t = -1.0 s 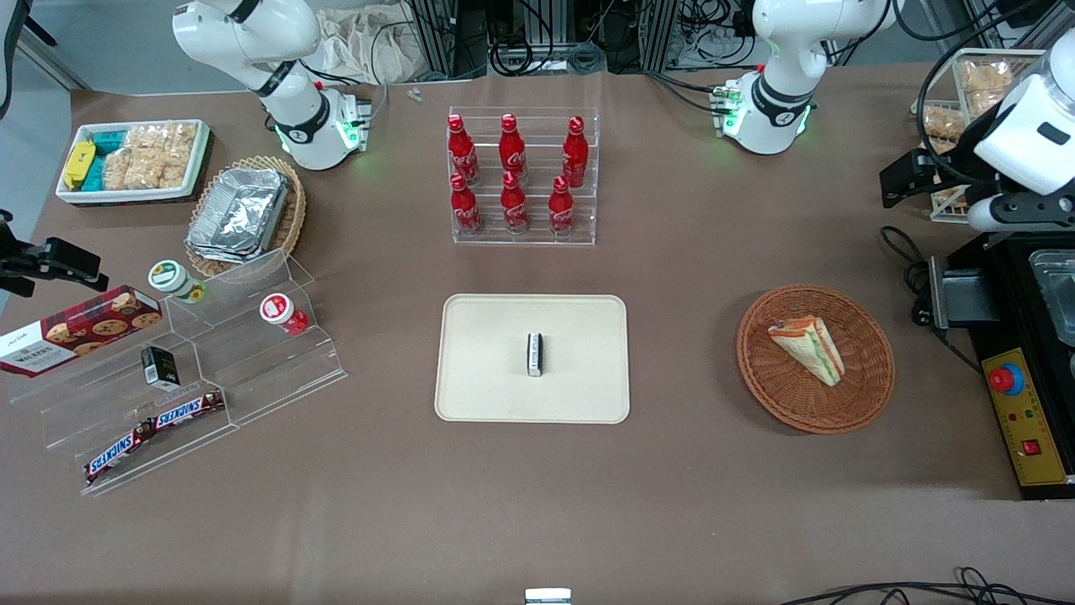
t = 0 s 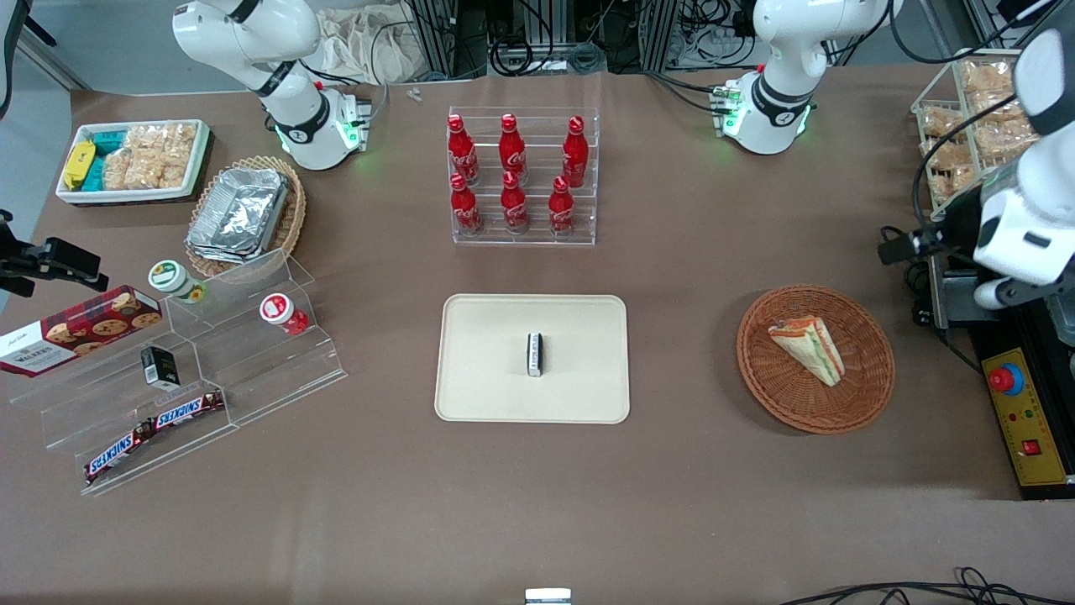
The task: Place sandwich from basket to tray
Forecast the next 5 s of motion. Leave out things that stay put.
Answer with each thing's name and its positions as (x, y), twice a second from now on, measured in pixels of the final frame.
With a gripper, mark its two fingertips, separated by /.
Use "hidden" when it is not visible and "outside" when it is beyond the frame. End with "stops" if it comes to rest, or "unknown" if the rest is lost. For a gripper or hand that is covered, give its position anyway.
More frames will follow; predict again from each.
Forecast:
wrapped triangular sandwich: (810, 348) (810, 348) (810, 348) (786, 341) (747, 329) (709, 317) (653, 329) (612, 342) stops
right gripper: (932, 274)/(969, 274) (878, 309)/(909, 302) (824, 344)/(849, 330) (779, 349)/(801, 334) (739, 334)/(762, 323) (699, 319)/(722, 312) (641, 331)/(666, 328) (600, 344)/(626, 344) (621, 342)/(652, 342) (718, 328)/(761, 328) (803, 316)/(852, 316)

